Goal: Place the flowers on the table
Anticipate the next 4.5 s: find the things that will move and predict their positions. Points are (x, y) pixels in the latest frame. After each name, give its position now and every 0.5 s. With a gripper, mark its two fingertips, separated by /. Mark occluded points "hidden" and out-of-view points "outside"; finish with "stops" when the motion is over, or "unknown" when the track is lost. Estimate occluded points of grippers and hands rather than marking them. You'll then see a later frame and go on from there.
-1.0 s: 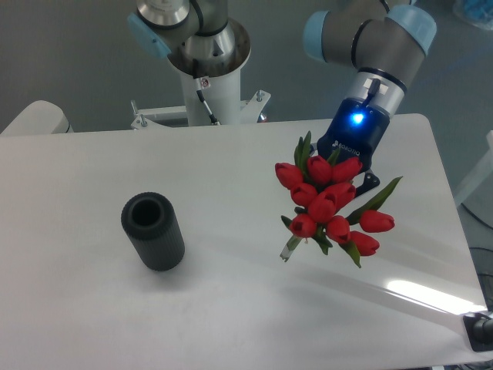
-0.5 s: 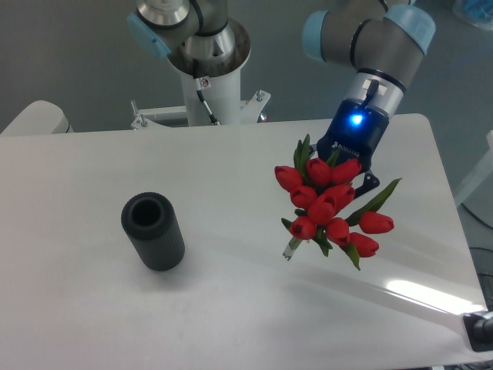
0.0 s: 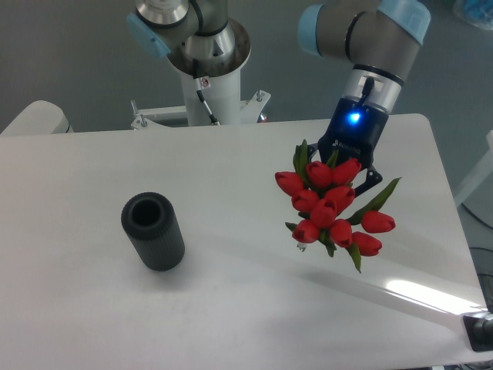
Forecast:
red tulip bouquet: (331, 208) (312, 220) (297, 234) (285, 256) (277, 272) (275, 293) stops
black two-finger gripper: (325, 196)/(343, 202) (311, 207)/(328, 212) (302, 217)/(316, 224) (293, 236)/(307, 244) (286, 254)/(297, 263) (289, 267)/(299, 276) (303, 257)/(332, 282) (326, 234)/(365, 269) (357, 204)/(393, 240) (387, 173)/(422, 212)

